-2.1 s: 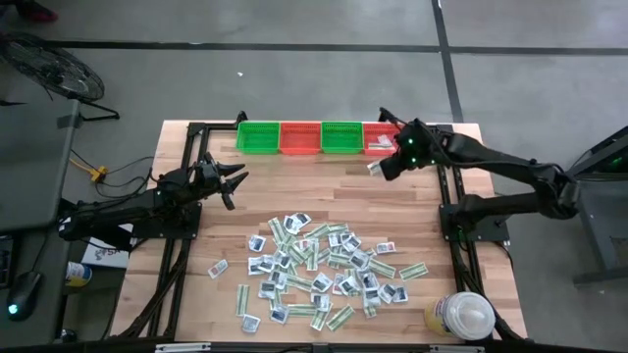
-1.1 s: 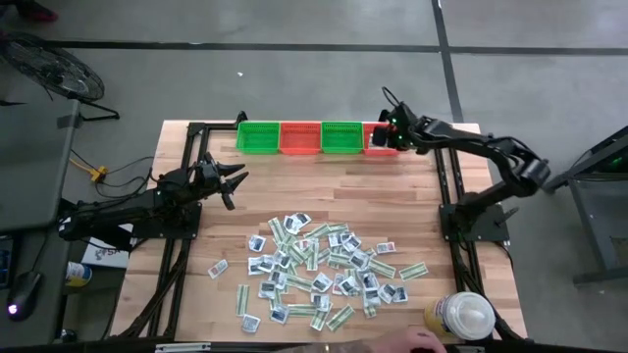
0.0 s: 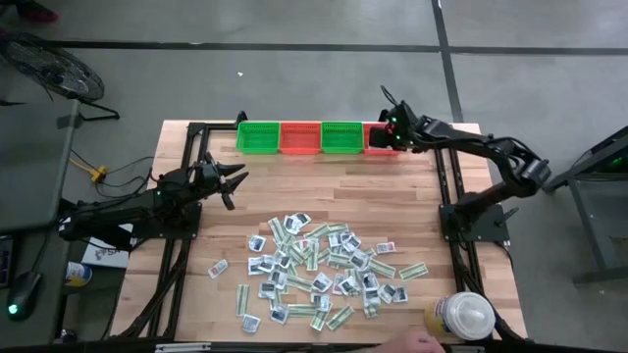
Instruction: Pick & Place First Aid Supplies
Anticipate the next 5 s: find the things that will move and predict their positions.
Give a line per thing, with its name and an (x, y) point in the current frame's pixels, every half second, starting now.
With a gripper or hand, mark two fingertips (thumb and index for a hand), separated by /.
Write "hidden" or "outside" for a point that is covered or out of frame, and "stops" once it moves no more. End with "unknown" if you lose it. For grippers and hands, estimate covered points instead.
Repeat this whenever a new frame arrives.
robot's right gripper: (378, 142)/(386, 143) (384, 173)/(391, 170) (406, 215)/(414, 210) (414, 245)/(423, 241) (417, 267)/(426, 263) (413, 271)/(425, 266) (408, 274)/(423, 269) (413, 271)/(424, 267) (417, 269)/(421, 268) (404, 258)/(405, 258) (379, 213)/(379, 213)

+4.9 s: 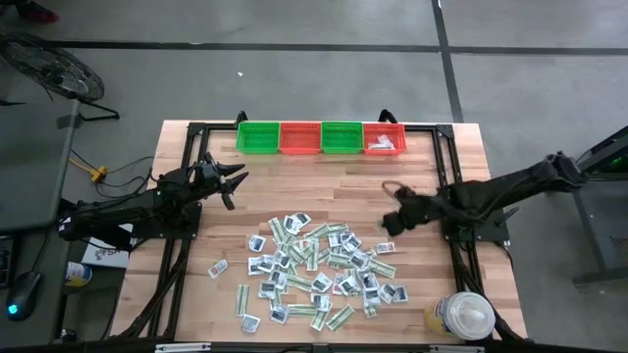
hand on the left: outside outside (411, 351)/(436, 340) (410, 336)/(421, 316) (413, 336)/(423, 317) (411, 350)/(424, 334) outside outside outside outside outside
robot's right gripper: (381, 224)/(381, 223) (379, 162)/(379, 162) (379, 135)/(380, 135) (378, 140)/(380, 140) (378, 140)/(386, 140) (372, 144)/(383, 144) (371, 160)/(381, 157) (378, 196)/(386, 192) (377, 215)/(387, 213) (378, 235)/(389, 237) (379, 260)/(392, 262)

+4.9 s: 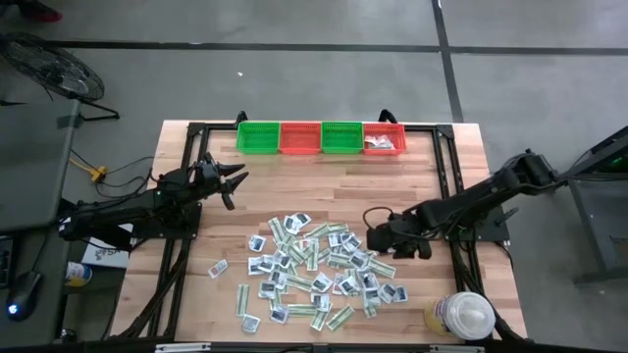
yellow canister with white lid: (460, 316) (460, 316) (460, 316) (460, 316) (460, 316) (460, 316) (460, 316) (460, 316) (460, 314) (460, 309) (459, 301)
hand on the left: outside outside outside outside outside outside outside outside outside (438, 348)/(444, 323) (410, 314)/(419, 297)
robot's right gripper: (380, 257)/(392, 259) (382, 271)/(395, 273) (382, 270)/(395, 272) (380, 270)/(392, 272) (382, 270)/(388, 271) (387, 263)/(387, 263) (383, 216)/(383, 216) (391, 171)/(391, 171) (387, 147)/(387, 147) (389, 129)/(389, 129) (392, 125)/(392, 125)

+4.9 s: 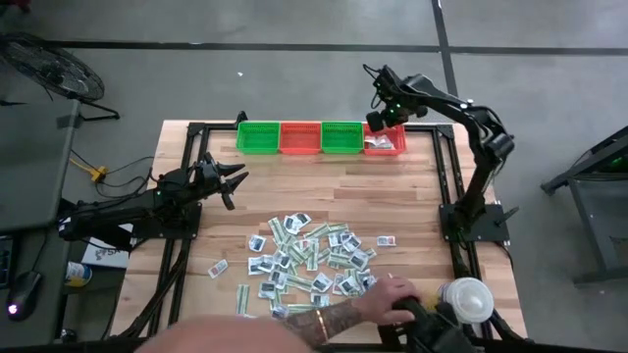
hand on the left: (413, 316)/(422, 298) (396, 308)/(406, 292) (397, 310)/(406, 295) (400, 316)/(407, 299) outside outside outside outside outside outside outside
robot's right gripper: (390, 125)/(390, 125) (393, 138)/(393, 138) (390, 141)/(394, 140) (382, 139)/(391, 136) (381, 163)/(386, 156) (393, 203)/(394, 194) (395, 234)/(395, 224) (391, 242)/(389, 232) (390, 242)/(388, 232) (390, 245)/(389, 237) (387, 241)/(387, 240)

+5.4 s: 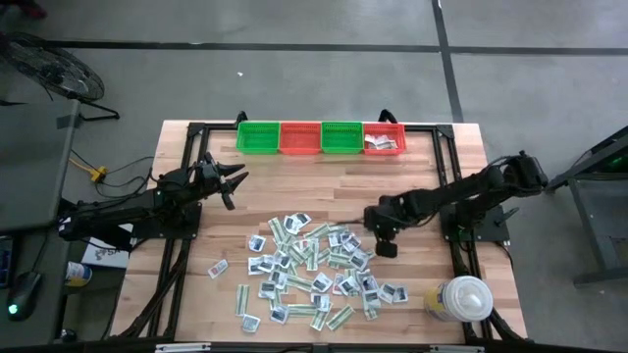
small white packet with red print: hidden hidden hidden (339, 126) (343, 134) hidden (349, 146) stops
hand on the left: outside outside outside (358, 333)/(372, 314) (354, 313)/(364, 300) (355, 311)/(364, 299) (359, 320)/(367, 307) (354, 342)/(364, 329) outside outside outside
robot's right gripper: (375, 233)/(375, 233) (355, 186)/(355, 185) (353, 146)/(353, 146) (344, 130)/(344, 129) (347, 139)/(347, 139) (349, 142)/(350, 138) (349, 144)/(350, 138) (344, 152)/(344, 146) (350, 179)/(349, 173) (373, 207)/(371, 201) (373, 239)/(372, 233)

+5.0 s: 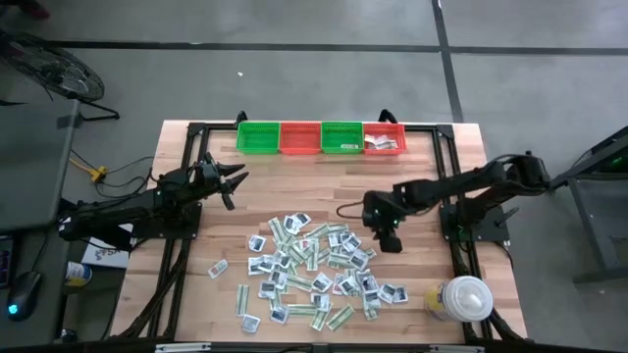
wrapped adhesive bandage: (364, 257) (364, 257) (362, 255) (360, 253) (356, 249) (352, 237) (350, 216) (347, 189) (351, 181) (364, 159) (380, 135)
robot's right gripper: (373, 240)/(371, 233) (374, 248)/(371, 241) (370, 253)/(368, 246) (368, 250)/(368, 249) (371, 245)/(371, 245) (365, 221)/(365, 221) (360, 207)/(360, 207) (354, 181)/(354, 181) (359, 173)/(359, 173) (372, 162)/(372, 162) (391, 134)/(391, 134)

